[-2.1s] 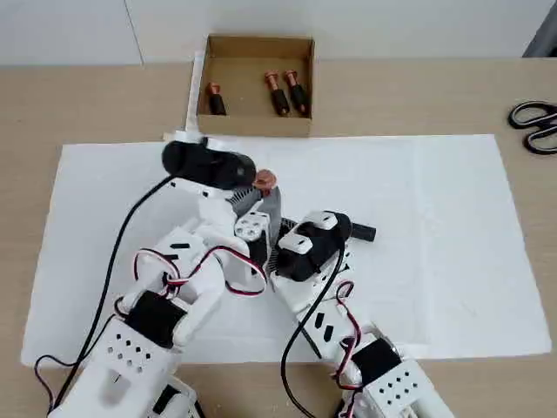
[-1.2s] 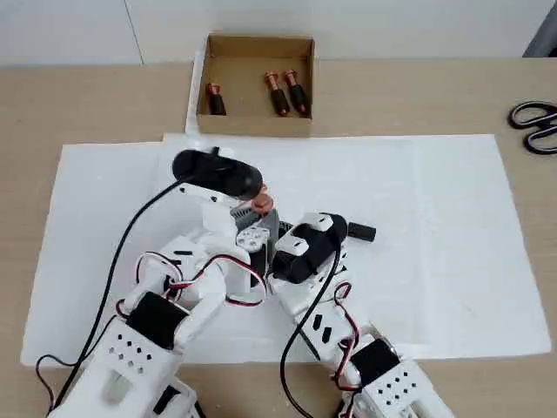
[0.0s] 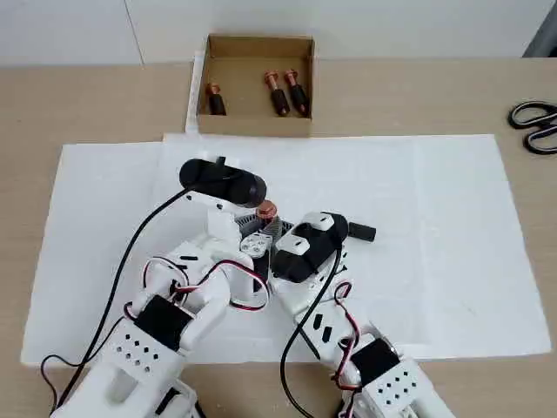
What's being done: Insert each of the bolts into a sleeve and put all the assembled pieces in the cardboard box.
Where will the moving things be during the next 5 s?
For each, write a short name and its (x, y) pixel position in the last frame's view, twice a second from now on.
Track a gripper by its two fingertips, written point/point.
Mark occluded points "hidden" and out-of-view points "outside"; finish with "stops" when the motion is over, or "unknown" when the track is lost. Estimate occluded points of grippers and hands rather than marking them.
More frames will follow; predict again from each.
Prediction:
copper bolt: (268, 226) (268, 226) (272, 236) (290, 234) (321, 186) hidden hidden hidden hidden (288, 97) (288, 97)
black sleeve: hidden hidden (274, 237) (289, 230) (320, 182) hidden hidden hidden hidden (288, 91) (287, 91)
left gripper: (259, 215)/(277, 219) (259, 215)/(277, 219) (230, 204)/(267, 208) (136, 204)/(179, 199) (50, 237)/(89, 226) (54, 242)/(93, 233) (59, 247)/(98, 240) (62, 250)/(101, 244) stops
right gripper: (262, 233)/(281, 222) (263, 233)/(282, 222) (263, 233)/(283, 222) (279, 226)/(299, 217) (310, 179)/(330, 172) (283, 66)/(298, 62) (277, 85)/(292, 82) (275, 89)/(295, 85) (275, 82)/(300, 77) (303, 57)/(332, 52) (339, 113)/(372, 111)

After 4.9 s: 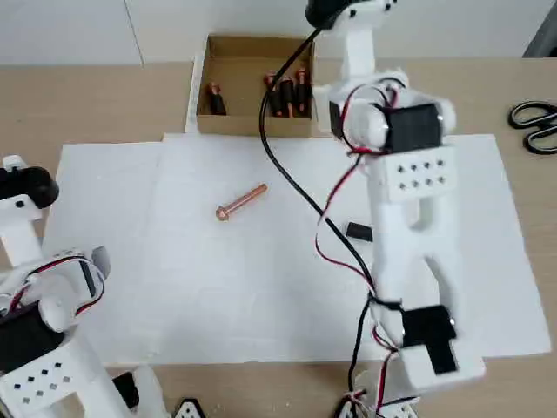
black sleeve: (361, 232) (361, 232) (361, 232) hidden hidden hidden hidden (367, 208) (369, 206) stops
left gripper: (64, 253)/(104, 247) (64, 253)/(104, 247) (64, 253)/(104, 247) (64, 253)/(104, 247) (64, 253)/(104, 247) (64, 253)/(104, 247) (64, 253)/(104, 247) (81, 248)/(121, 245) (131, 222)/(169, 222) (172, 200)/(204, 207) (197, 192)/(222, 207)
right gripper: (329, 100)/(361, 98) (381, 164)/(418, 167) (374, 220)/(407, 226) (356, 227)/(388, 233) (346, 233)/(377, 240) (346, 237)/(368, 242) (352, 230)/(369, 233) (358, 215)/(375, 215) (360, 206)/(378, 204) stops

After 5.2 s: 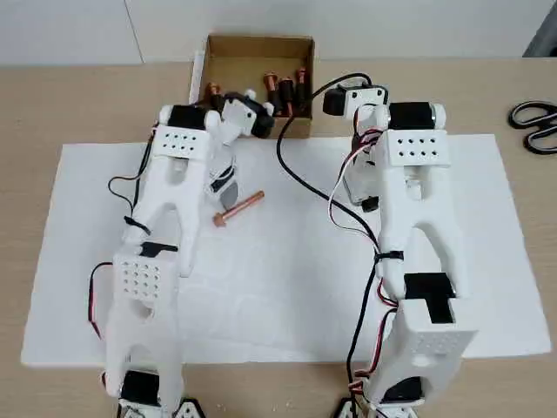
copper bolt: (238, 208) (240, 210) (240, 211) (241, 211) (242, 211) (242, 207) (234, 192) (229, 203) (231, 213) stops
left gripper: (207, 188)/(229, 206) (212, 185)/(232, 204) (220, 195)/(238, 216) (223, 207)/(238, 227) (230, 209)/(240, 223) (232, 206)/(239, 217) (218, 187)/(220, 200) (214, 196)/(213, 210) (216, 197)/(213, 217) (195, 141)/(214, 157) (179, 129)/(211, 122)

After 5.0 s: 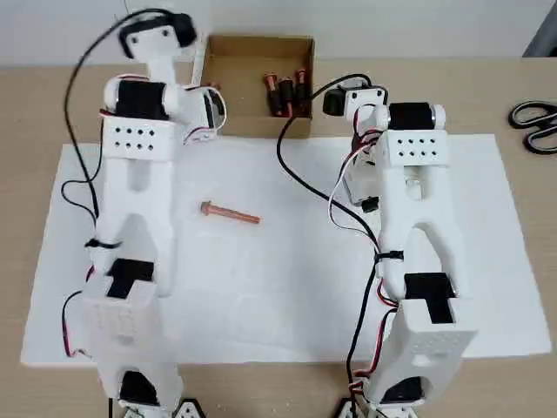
copper bolt: (231, 213) (231, 213) (231, 213) (231, 213) (230, 215) (226, 203) (219, 192) (220, 207) (227, 212) (234, 217) (234, 217)
left gripper: (179, 129)/(211, 122) (189, 160)/(216, 149) (198, 192)/(221, 176) (208, 223)/(226, 204) (204, 222)/(216, 206) (199, 204)/(210, 191) (200, 183)/(214, 175) (207, 190)/(224, 188) (212, 192)/(234, 191) (218, 193)/(245, 194) (219, 204)/(244, 205)

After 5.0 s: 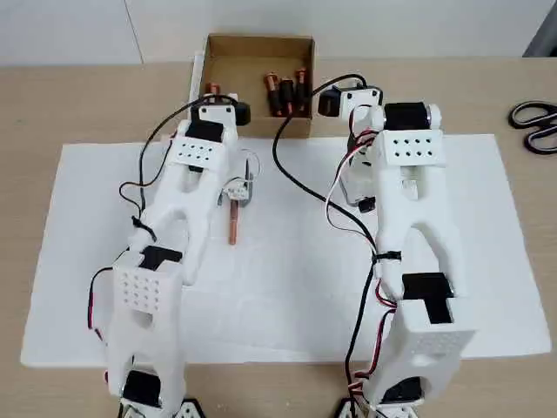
copper bolt: (234, 217) (230, 216) (228, 192) (226, 168) (207, 142) (195, 152) (196, 141) (220, 130) (253, 153) (259, 169) (266, 183)
black sleeve: (366, 205) (366, 205) (374, 195) (381, 185) (375, 144) hidden hidden hidden hidden hidden hidden
left gripper: (219, 204)/(244, 205) (225, 204)/(238, 205) (222, 179)/(237, 179) (220, 153)/(236, 154) (197, 118)/(216, 117) (181, 122)/(201, 119) (183, 118)/(203, 114) (206, 106)/(229, 103) (237, 127)/(260, 125) (242, 145)/(263, 142) (249, 162)/(269, 158)
right gripper: (358, 205)/(376, 203) (358, 205)/(376, 203) (364, 195)/(383, 192) (371, 185)/(391, 182) (371, 157)/(394, 149) (362, 172)/(387, 164) (310, 183)/(333, 175) (275, 224)/(294, 214) (268, 235)/(287, 225) stops

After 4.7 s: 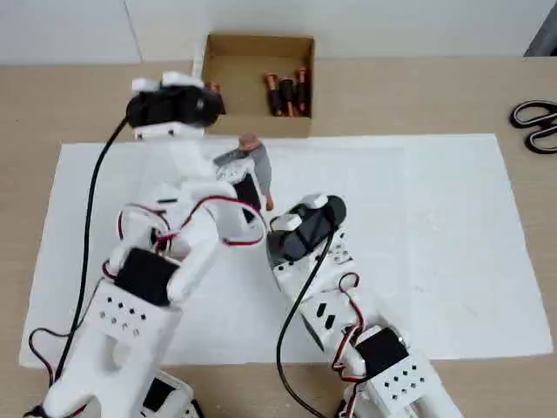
copper bolt: (259, 173) (271, 190) (272, 192) (271, 196) (271, 201) (273, 211) (273, 213) (274, 218) (274, 225) (274, 228) (272, 229)
left gripper: (241, 152)/(262, 147) (254, 169)/(274, 165) (256, 172)/(276, 168) (257, 176)/(277, 174) (258, 181)/(277, 179) (262, 193)/(281, 192) (262, 195)/(281, 194) (263, 202)/(282, 203) (263, 211)/(281, 213) (262, 215)/(280, 218) (261, 217)/(279, 219)

